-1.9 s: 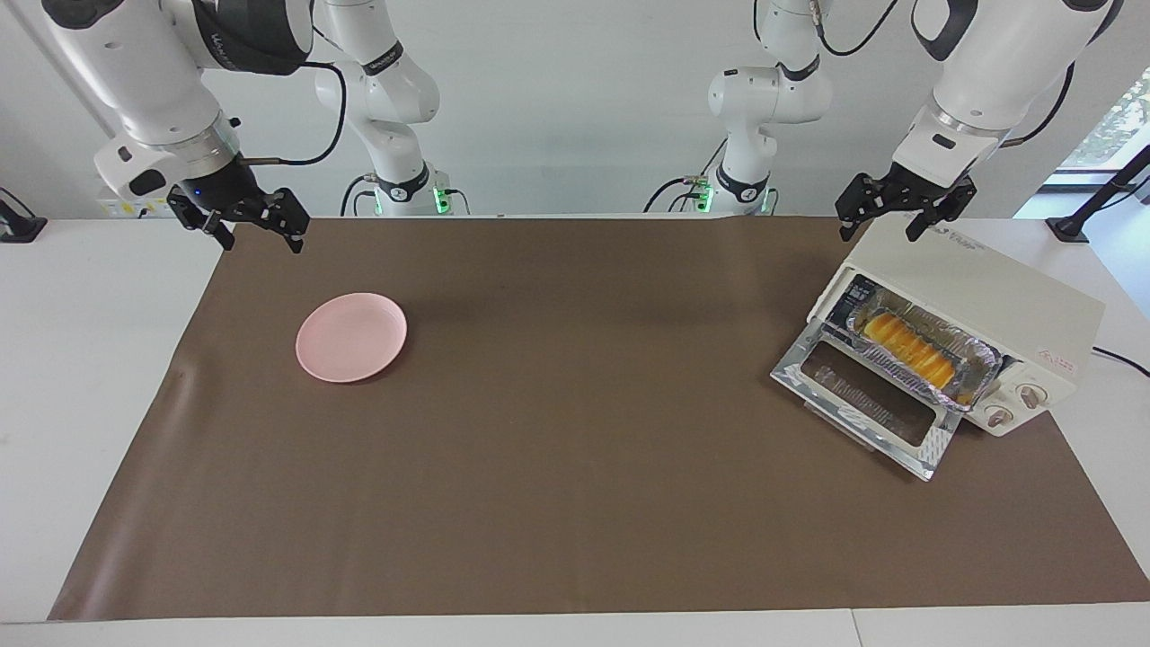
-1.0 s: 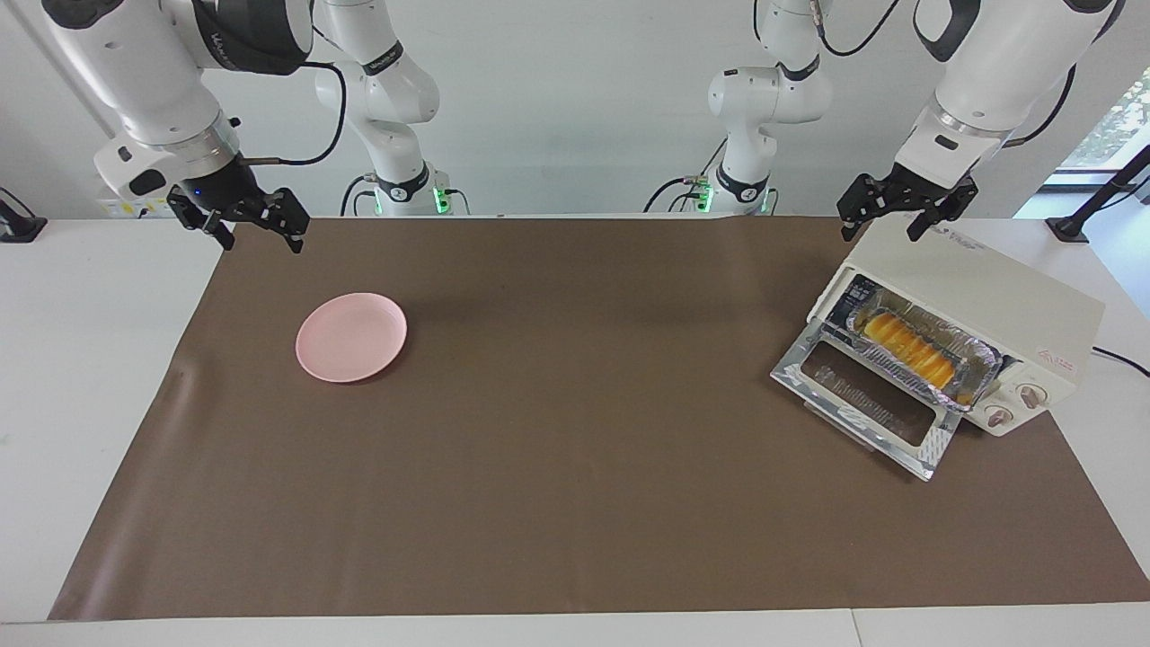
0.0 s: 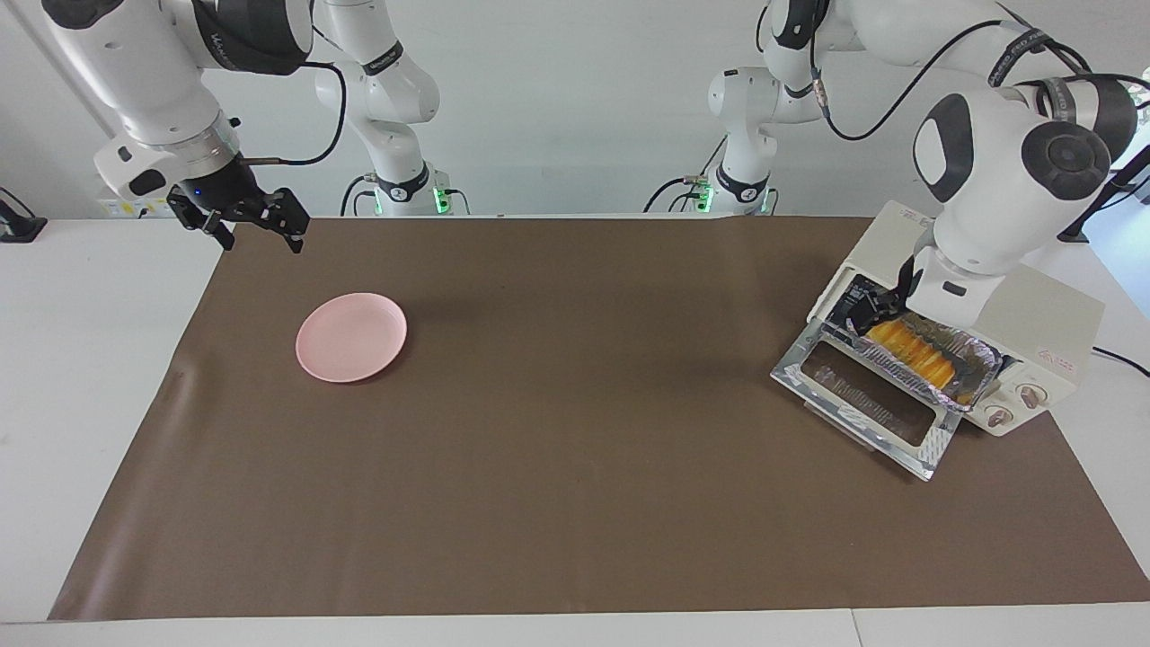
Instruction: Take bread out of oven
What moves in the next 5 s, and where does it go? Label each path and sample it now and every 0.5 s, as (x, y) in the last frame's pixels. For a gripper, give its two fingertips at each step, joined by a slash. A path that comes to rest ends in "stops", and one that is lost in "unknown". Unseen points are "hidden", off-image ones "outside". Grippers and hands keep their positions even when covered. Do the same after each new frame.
foil tray: (913, 349) (913, 349) (913, 349) (913, 349) (913, 349) (913, 349) (913, 349) (914, 350) (909, 354) (879, 365) (816, 368)
ridged yellow bread: (909, 350) (909, 350) (909, 350) (909, 350) (909, 350) (909, 350) (909, 350) (909, 352) (901, 357) (867, 368) (802, 370)
robot's left gripper: (875, 357)/(929, 334) (878, 392)/(926, 362) (862, 389)/(902, 355) (870, 391)/(909, 356) (878, 396)/(915, 361) (881, 404)/(913, 366) (875, 404)/(906, 366) (881, 397)/(900, 372) (891, 385)/(891, 384) (861, 397)/(861, 397) (760, 397)/(761, 396)

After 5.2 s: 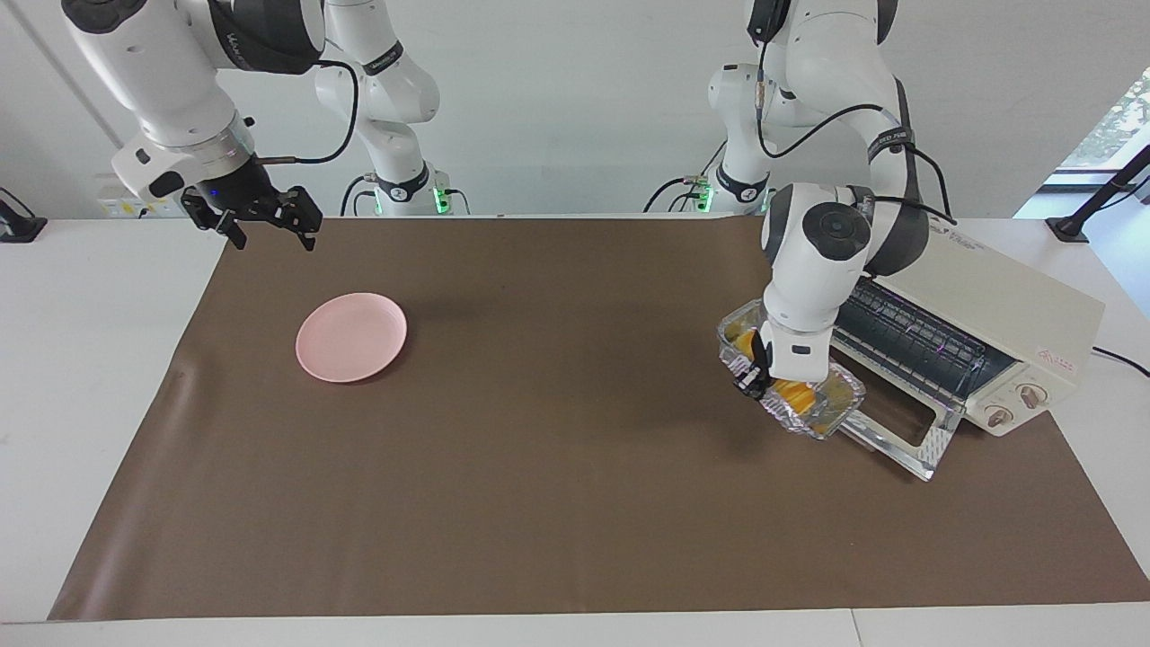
foil tray: (791, 368) (677, 382) (631, 382) (590, 367) (575, 356) stops
ridged yellow bread: (776, 370) (661, 384) (618, 382) (582, 367) (568, 358) stops
robot's left gripper: (723, 400)/(724, 399) (621, 403)/(621, 403) (580, 388)/(581, 388) (544, 368)/(545, 368) (537, 363)/(538, 363) (529, 357)/(530, 357) (522, 360)/(533, 360) (507, 360)/(555, 359) (525, 370)/(575, 364) (620, 373)/(676, 363) (766, 349)/(826, 341)
robot's right gripper: (244, 244)/(308, 246) (245, 244)/(309, 246) (246, 244)/(309, 246) (246, 244)/(309, 246) (249, 252)/(312, 254) (255, 252)/(317, 254) (255, 253)/(317, 255) (257, 261)/(319, 263) (260, 276)/(322, 277) (347, 339)/(405, 328) (446, 362)/(498, 346)

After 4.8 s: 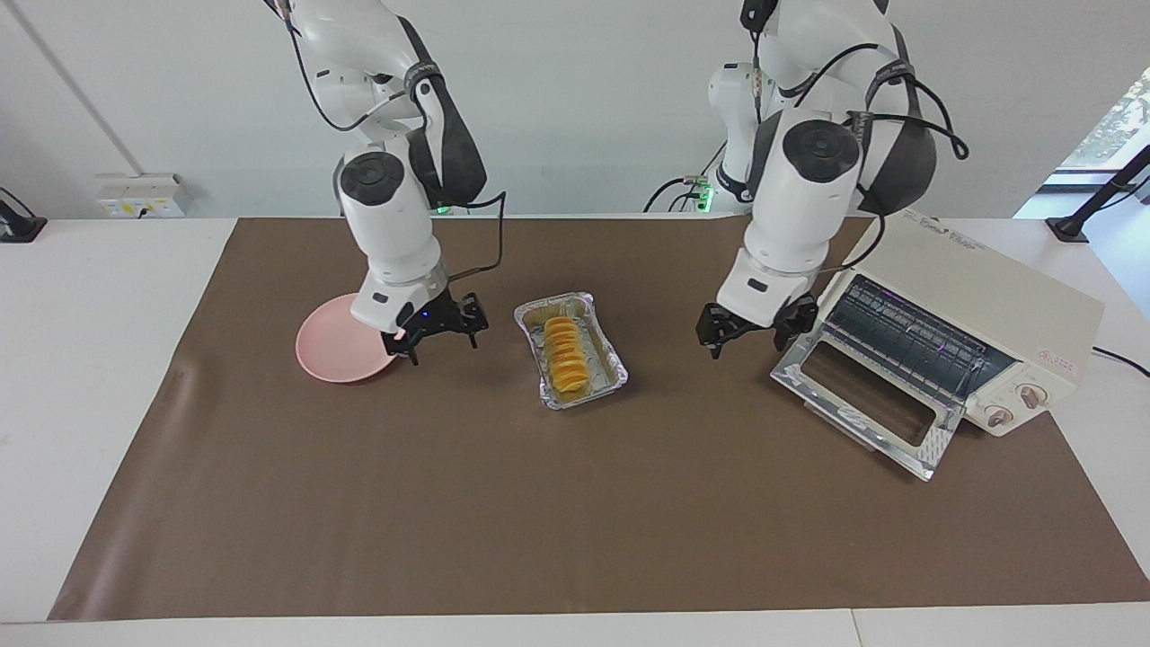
foil tray: (570, 350) (570, 350) (570, 350) (570, 350) (568, 354) (535, 373) (484, 414) (382, 435) (343, 442) (335, 439) (331, 434)
ridged yellow bread: (566, 354) (566, 354) (566, 354) (566, 354) (563, 359) (528, 380) (480, 418) (384, 437) (347, 444) (338, 440) (334, 436)
robot's left gripper: (718, 354)/(777, 347) (845, 314)/(905, 307) (838, 282)/(896, 275) (841, 270)/(900, 266) (832, 270)/(892, 267) (837, 271)/(897, 269) stops
robot's right gripper: (417, 361)/(471, 345) (483, 360)/(532, 346) (505, 369)/(547, 358) (511, 374)/(543, 365) (533, 368)/(534, 368) (482, 391)/(483, 391) (436, 427)/(437, 427) (336, 449)/(337, 449) (298, 455)/(299, 455) (305, 448)/(307, 447) (295, 443)/(296, 443)

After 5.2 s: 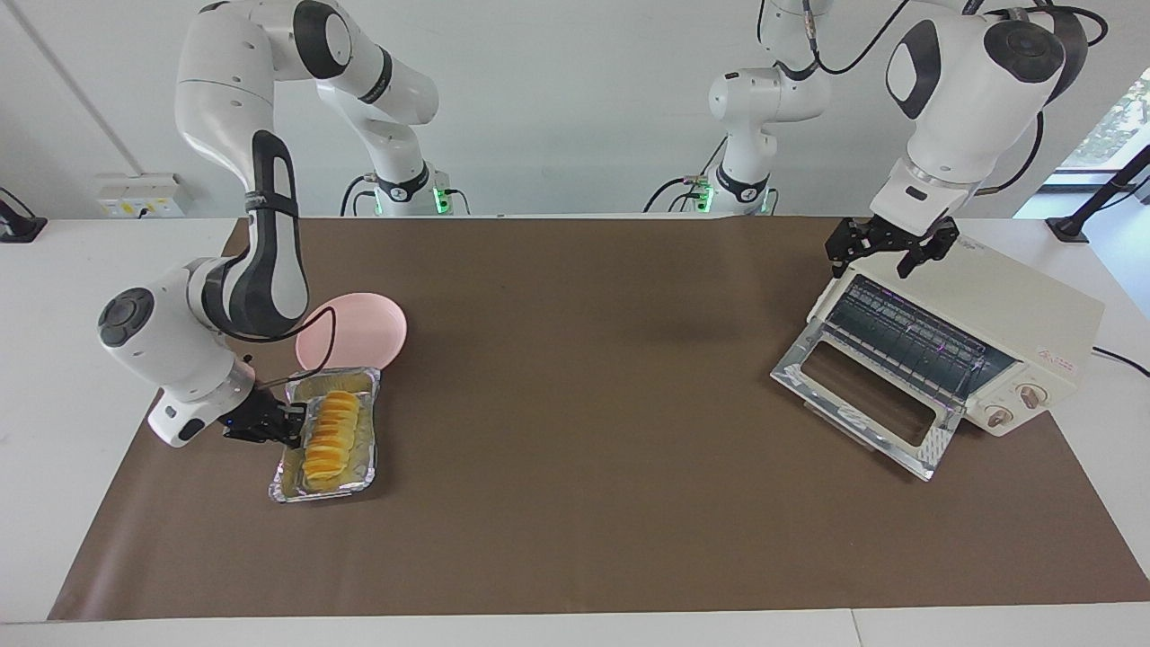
ridged yellow bread: (332, 435) (332, 435) (331, 435) (333, 435) (337, 435) (332, 418) (331, 382) (342, 316) (360, 300) (357, 310) (354, 323)
robot's right gripper: (295, 442)/(298, 441) (277, 443)/(319, 433) (283, 446)/(337, 434) (307, 448)/(358, 440) (325, 447)/(344, 444) (320, 430)/(331, 428) (315, 363)/(327, 361) (338, 304)/(352, 302) (349, 312)/(363, 310) (343, 324)/(356, 322) (340, 335)/(354, 333)

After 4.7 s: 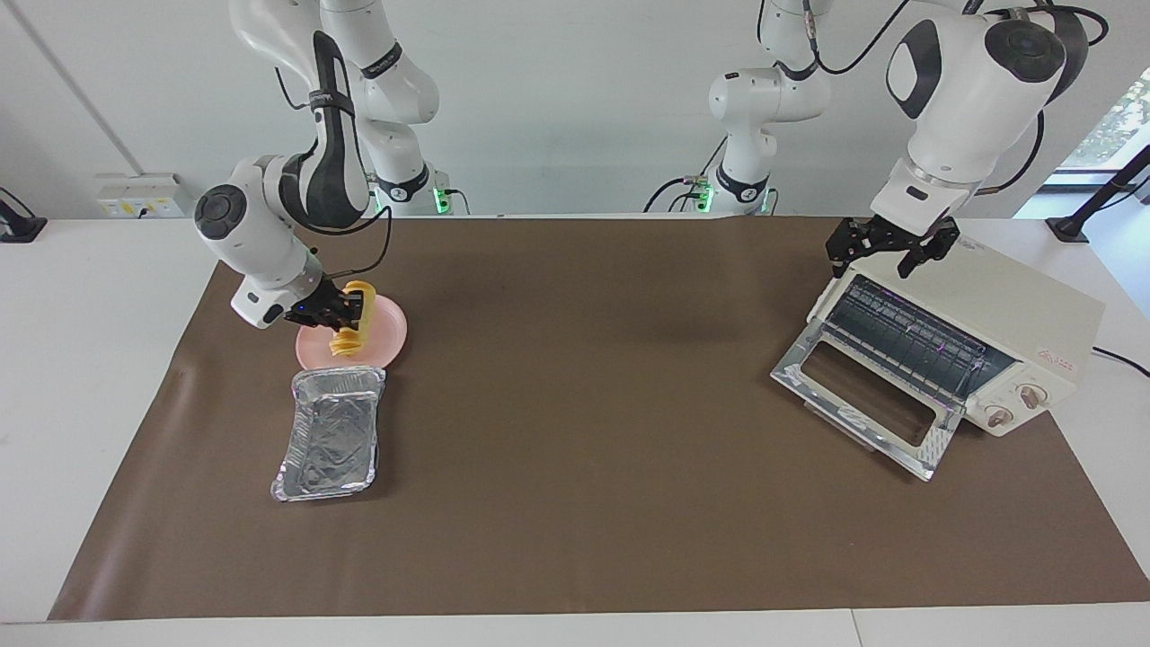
robot's right gripper: (341, 329)/(354, 327) (341, 336)/(355, 333) (333, 337)/(365, 331) (312, 333)/(361, 324) (261, 301)/(320, 292) (222, 241)/(289, 236) (220, 241)/(285, 236) (222, 241)/(286, 236) (215, 241)/(280, 238) (208, 245)/(273, 241) (206, 245)/(270, 241)

